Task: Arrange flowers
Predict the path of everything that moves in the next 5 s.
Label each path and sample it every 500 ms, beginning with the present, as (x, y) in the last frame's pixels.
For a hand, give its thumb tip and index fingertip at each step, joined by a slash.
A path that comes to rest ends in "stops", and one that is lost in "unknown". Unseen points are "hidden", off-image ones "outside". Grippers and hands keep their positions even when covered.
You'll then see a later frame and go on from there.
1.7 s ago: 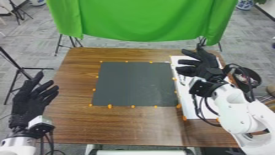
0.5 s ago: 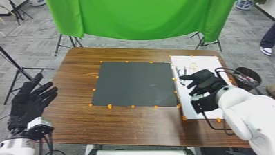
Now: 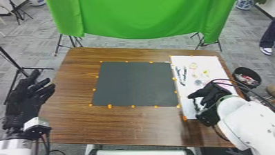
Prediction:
small green leafy sprig: (195, 104) (195, 104) (195, 104) (195, 104) (195, 104) (195, 104) (194, 103) (194, 97) (193, 91) hidden hidden
left black-gloved robot hand: (37, 71)/(49, 80) (39, 69)/(50, 78) (40, 68)/(51, 77) (40, 68)/(51, 77) (40, 68)/(51, 77) (39, 68)/(51, 78) (39, 69)/(50, 79) (37, 70)/(49, 79) (33, 70)/(45, 79) (23, 71)/(36, 81) (27, 70)/(40, 79)
right black-gloved robot hand: (189, 97)/(202, 103) (191, 105)/(199, 109) (192, 109)/(198, 112) (193, 109)/(197, 111) (194, 109)/(197, 111) (194, 108)/(196, 111) (193, 108)/(195, 110) (193, 100)/(195, 103) (186, 91)/(189, 94) (152, 80)/(157, 84) (120, 80)/(124, 85)

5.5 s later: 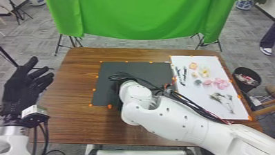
branching light green sprig: (223, 101) (223, 101) (223, 101) (223, 101) (223, 101) (223, 101) (223, 101) (223, 101) (223, 101) (226, 99) (215, 88)
left black-gloved robot hand: (35, 59)/(47, 68) (37, 55)/(49, 65) (41, 54)/(52, 64) (31, 62)/(43, 72) (27, 67)/(40, 77) (26, 70)/(40, 80) (28, 70)/(42, 79) (30, 71)/(43, 80) (31, 71)/(44, 80) (31, 71)/(43, 80) (29, 71)/(42, 80)
right black-gloved robot hand: (116, 94)/(119, 98) (116, 96)/(119, 100) (112, 95)/(117, 101) (108, 88)/(117, 94) (150, 88)/(160, 92) (204, 90)/(213, 91) (212, 95)/(220, 96) (220, 100)/(226, 101) (219, 102)/(223, 103) (222, 99)/(226, 102) (216, 89)/(219, 91)

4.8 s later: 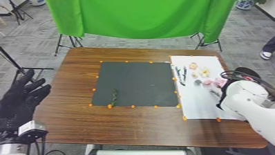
branching light green sprig: (222, 97) (205, 75) (154, 72) (135, 91) (132, 95) (128, 96) stops
left black-gloved robot hand: (31, 71)/(44, 80) (25, 71)/(38, 81) (28, 72)/(40, 81) (36, 62)/(47, 73) (42, 59)/(54, 70) (45, 60)/(56, 70) (46, 61)/(56, 71) (41, 65)/(52, 74) (37, 68)/(49, 77) (42, 67)/(53, 76) (43, 66)/(55, 76)
right black-gloved robot hand: (223, 97)/(226, 99) (205, 77)/(208, 79) (155, 75)/(158, 77) (136, 95)/(139, 97) (133, 99)/(136, 101) (129, 98)/(133, 101) (127, 96)/(132, 99) (120, 87)/(130, 92) (135, 75)/(147, 79) (172, 70)/(180, 75) (173, 77)/(181, 81)

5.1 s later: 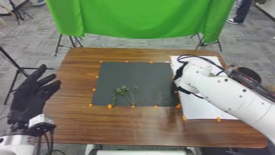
V-shaped dark green sprig: (182, 76) hidden hidden hidden (172, 73) (160, 86) (152, 94) (152, 95) (154, 94) (161, 93) (161, 94)
left black-gloved robot hand: (44, 66)/(55, 76) (44, 65)/(55, 75) (44, 66)/(55, 75) (42, 68)/(53, 77) (41, 68)/(52, 78) (42, 70)/(53, 79) (44, 69)/(55, 79) (45, 69)/(55, 79) (45, 70)/(55, 80) (44, 72)/(55, 81) (44, 72)/(55, 82)
right black-gloved robot hand: (174, 79)/(182, 82) (180, 81)/(185, 82) (185, 81)/(188, 83) (183, 74)/(186, 77) (173, 75)/(176, 78) (162, 89)/(165, 92) (153, 98)/(156, 101) (152, 97)/(157, 100) (150, 91)/(158, 96) (150, 80)/(162, 84) (152, 86)/(162, 90)

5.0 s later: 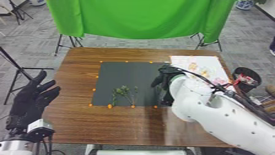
V-shaped dark green sprig: (161, 94) (159, 95) (157, 95) (156, 95) (156, 95) (156, 95) (154, 94) (150, 93) stops
right black-gloved robot hand: (152, 86)/(162, 90) (151, 95)/(158, 98) (152, 98)/(157, 100) (153, 99)/(157, 101) (153, 98)/(157, 101) (153, 98)/(157, 100) (150, 99)/(156, 97) (147, 99)/(155, 94) (144, 102)/(149, 99) (142, 102)/(147, 103) (143, 104)/(148, 104)

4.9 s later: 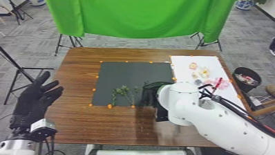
left black-gloved robot hand: (47, 73)/(58, 82) (47, 74)/(57, 83) (47, 74)/(57, 83) (46, 73)/(57, 82) (47, 72)/(57, 81) (47, 71)/(58, 80) (49, 71)/(59, 80) (50, 70)/(60, 79) (49, 71)/(59, 80) (37, 76)/(48, 85) (25, 81)/(37, 90)
right black-gloved robot hand: (142, 103)/(148, 104) (145, 104)/(150, 104) (146, 98)/(154, 97) (152, 87)/(163, 86) (170, 84)/(180, 83) (188, 81)/(196, 81) (191, 84)/(198, 83) (194, 87)/(199, 85) (190, 89)/(195, 85) (160, 84)/(164, 82) (129, 80)/(134, 78)

